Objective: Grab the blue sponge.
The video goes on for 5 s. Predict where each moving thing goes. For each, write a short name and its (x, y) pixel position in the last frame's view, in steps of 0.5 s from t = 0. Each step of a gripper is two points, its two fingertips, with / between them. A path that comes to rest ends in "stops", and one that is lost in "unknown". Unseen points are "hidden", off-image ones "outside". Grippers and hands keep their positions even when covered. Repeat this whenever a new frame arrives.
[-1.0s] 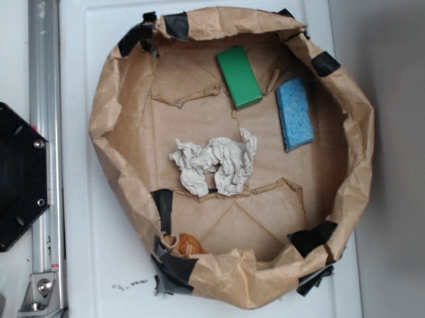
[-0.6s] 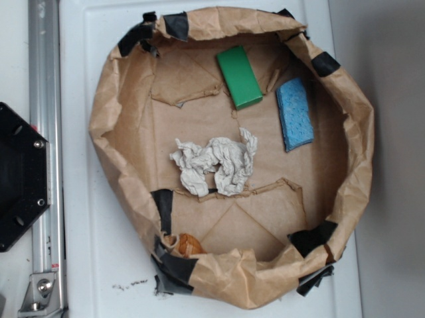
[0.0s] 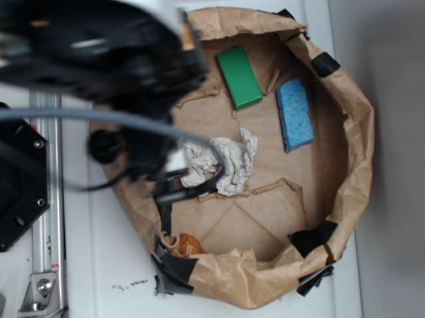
crumpled white paper: (214, 163) (214, 163) (214, 163) (214, 163) (213, 163) (210, 163) (205, 163) (194, 164) (194, 164) (193, 165) (190, 166)
black robot gripper: (161, 118)/(166, 72) (235, 116)/(240, 70) (267, 126)/(275, 81) (282, 122)/(291, 81) (276, 127)/(291, 87) (268, 130)/(292, 87) (262, 134)/(296, 81) (268, 121)/(315, 98) (274, 115)/(317, 105) (276, 121)/(305, 114) (254, 143)/(283, 136)

